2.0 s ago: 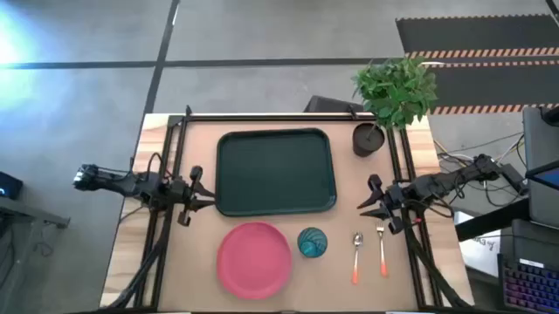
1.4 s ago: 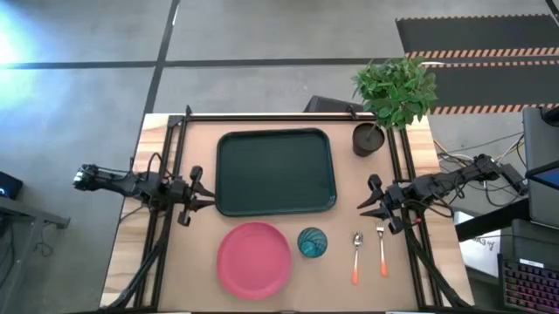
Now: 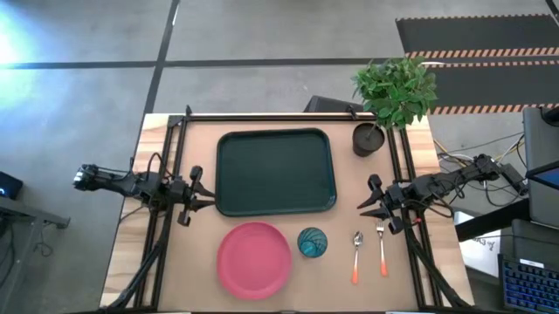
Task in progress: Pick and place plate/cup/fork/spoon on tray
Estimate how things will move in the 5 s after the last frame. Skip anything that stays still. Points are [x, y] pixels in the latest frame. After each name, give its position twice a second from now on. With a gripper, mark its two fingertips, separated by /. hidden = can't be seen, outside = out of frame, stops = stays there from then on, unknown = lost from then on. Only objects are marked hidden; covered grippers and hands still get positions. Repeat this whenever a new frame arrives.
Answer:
robot's left gripper: [218, 198]/[217, 202] [218, 198]/[217, 202] [216, 194]/[215, 198] [172, 155]/[171, 159] [196, 151]/[196, 154] [229, 162]/[233, 169] [238, 197]/[242, 204] [234, 227]/[240, 235] stops
robot's right gripper: [358, 216]/[356, 211] [362, 208]/[359, 203] [386, 174]/[383, 169] [387, 168]/[384, 163] [393, 163]/[390, 159] [401, 153]/[398, 148] [393, 161]/[391, 155] [388, 172]/[385, 166] stops

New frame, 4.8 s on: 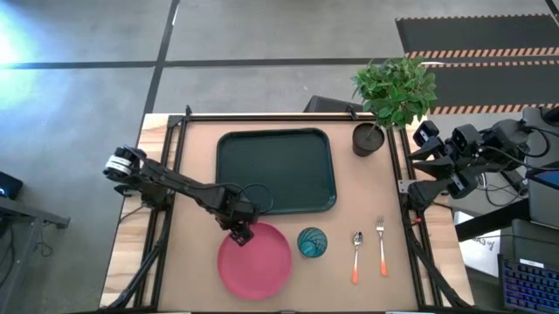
pink plate: [255, 261] [256, 231] [257, 201] [258, 172] [263, 177] [266, 183] [260, 185] stops
teal translucent cup: [312, 242] [320, 240] [328, 238] [335, 236] stops
robot's left gripper: [234, 228]/[240, 236] [233, 233]/[233, 234] [254, 224]/[254, 224] [224, 158]/[224, 158] [231, 158]/[231, 158] [240, 167]/[240, 167] [235, 167]/[235, 167] [231, 163]/[234, 166] [241, 150]/[246, 154] [225, 124]/[229, 128] [201, 123]/[204, 127]
robot's right gripper: [387, 176]/[383, 170] [387, 175]/[383, 170] [387, 175]/[383, 169] [385, 176]/[382, 170] [377, 176]/[375, 170] [374, 177]/[372, 172] [374, 177]/[372, 172] [374, 177]/[372, 172] [373, 171]/[371, 165] [349, 167]/[350, 162] [347, 183]/[352, 175]

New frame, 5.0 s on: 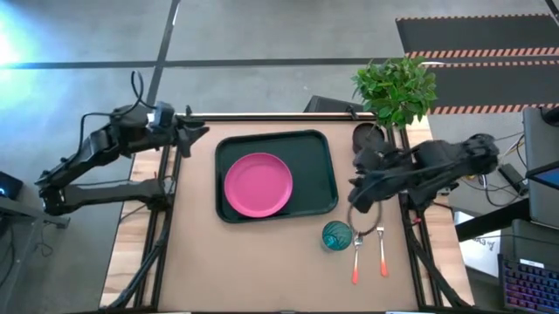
teal translucent cup: [335, 236] [335, 236] [335, 236] [335, 236] [335, 236] [335, 236] [333, 239] [326, 208] [317, 172] [306, 152] [295, 133]
robot's left gripper: [201, 123]/[204, 127] [208, 126]/[212, 131] [216, 125]/[219, 130] stops
robot's right gripper: [347, 183]/[352, 175] [336, 208]/[342, 197] [347, 214]/[355, 204] [343, 223]/[349, 215] [342, 232]/[348, 224] [340, 233]/[345, 225] [339, 229]/[339, 228] [325, 214]/[325, 214] [329, 156]/[329, 156] [304, 136]/[304, 136] [301, 119]/[301, 119]

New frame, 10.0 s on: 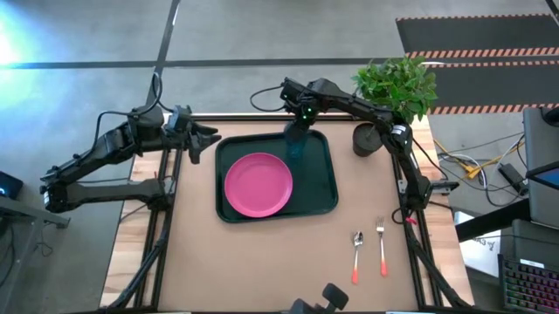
robot's right gripper: [300, 126]/[301, 125] [300, 123]/[302, 119] [314, 162]/[317, 158] [333, 221]/[337, 217] [353, 260]/[358, 258] [349, 267]/[359, 265] [351, 266]/[361, 266] [345, 262]/[355, 263] [337, 257]/[347, 258] [300, 228]/[302, 227] [277, 199]/[277, 199]

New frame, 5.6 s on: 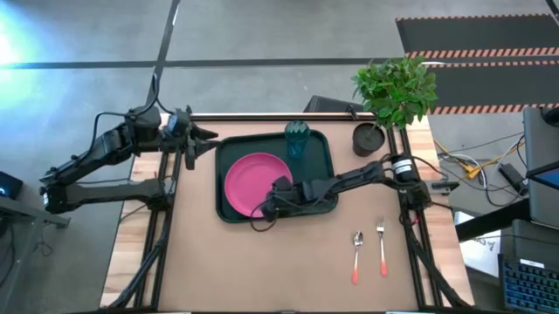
pink plate: [259, 185] [263, 185] [268, 185] [273, 185] [274, 184] [274, 184] [273, 184] stops
robot's left gripper: [213, 135]/[215, 141] [212, 135]/[214, 141] [212, 135]/[213, 141] [212, 135]/[213, 141] [212, 135]/[213, 141] [212, 135]/[213, 141] [212, 135]/[213, 141] [212, 135]/[213, 142] [212, 135]/[213, 142] [205, 134]/[206, 141] [201, 134]/[202, 141]
robot's right gripper: [277, 201]/[277, 201] [302, 196]/[302, 196] [295, 192]/[295, 192] [302, 194]/[302, 194] [309, 194]/[309, 194] [311, 193]/[311, 193] [309, 193]/[309, 193] [297, 192]/[297, 192] [285, 152]/[287, 150] [284, 153]/[290, 148] [290, 142]/[296, 137]

